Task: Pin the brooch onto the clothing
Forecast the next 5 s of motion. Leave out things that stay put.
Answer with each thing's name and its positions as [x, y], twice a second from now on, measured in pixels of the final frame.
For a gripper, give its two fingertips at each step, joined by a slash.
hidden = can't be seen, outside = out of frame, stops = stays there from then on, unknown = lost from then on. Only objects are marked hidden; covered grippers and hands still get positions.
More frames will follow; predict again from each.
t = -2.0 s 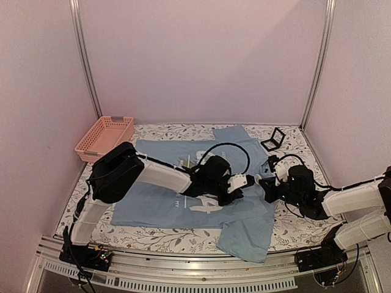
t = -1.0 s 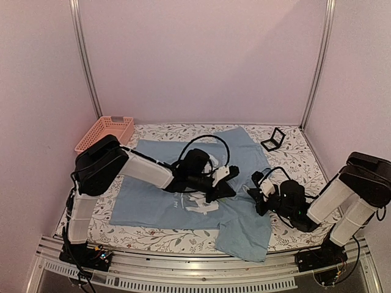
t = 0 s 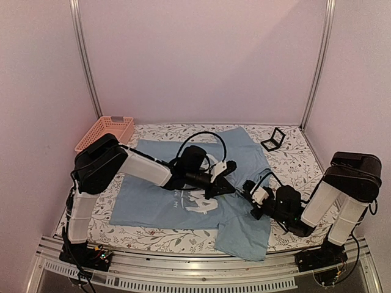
round colourful brooch: [239, 191] [238, 191] [238, 192] [239, 192] [239, 192] [237, 192] [236, 193] [236, 193] [235, 191] [231, 187] [228, 185]
robot's left gripper: [234, 190]/[234, 190] [233, 191]/[233, 191] [234, 193]/[234, 193] [235, 195]/[235, 195] [236, 195]/[236, 197] [230, 193]/[231, 200] [233, 196]/[233, 197] stops
robot's right gripper: [242, 193]/[243, 193] [241, 193]/[241, 193] [241, 194]/[241, 194] [241, 195]/[241, 195] [241, 195]/[242, 195] [239, 195]/[239, 195] [239, 194]/[239, 194] [240, 195]/[240, 195] [238, 193]/[238, 193] [234, 189]/[234, 189] [231, 187]/[232, 187]

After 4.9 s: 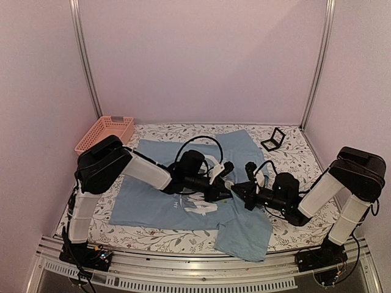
round colourful brooch: [229, 185] [228, 187] [228, 189] [229, 189] [229, 190] [229, 190] [228, 190] [228, 190] [228, 191] hidden [230, 208]
robot's left gripper: [232, 192]/[233, 196] [226, 186]/[227, 197] [225, 187]/[225, 191] [225, 189]/[225, 190] [225, 189]/[225, 190] [225, 190]/[225, 190] [224, 191]/[224, 191] [225, 191]/[225, 191] [224, 192]/[224, 192] [225, 195]/[225, 196] [229, 205]/[226, 219]
robot's right gripper: [232, 187]/[232, 187] [231, 188]/[231, 188] [232, 190]/[232, 190] [231, 193]/[234, 187] [229, 195]/[231, 190] [229, 192]/[229, 191] [228, 192]/[229, 191] [229, 191]/[230, 190] [233, 192]/[234, 190] [239, 184]/[241, 181] [258, 154]/[262, 154]

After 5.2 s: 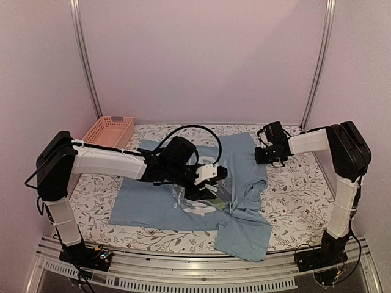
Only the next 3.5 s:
round colourful brooch: [230, 208] [235, 203] [242, 195] [242, 195] [242, 195] [244, 198] stops
robot's left gripper: [215, 185]/[215, 197] [155, 175]/[164, 179] [148, 166]/[158, 169] [141, 161]/[151, 162] [129, 188]/[139, 185] [118, 197]/[128, 193] [95, 145]/[113, 140] [77, 138]/[94, 133]
robot's right gripper: [257, 158]/[260, 158] [252, 146]/[255, 146] [252, 140]/[256, 139] [256, 135]/[260, 134] [264, 210]/[264, 210] [270, 216]/[276, 216] [288, 136]/[304, 142] [309, 142]/[323, 148]

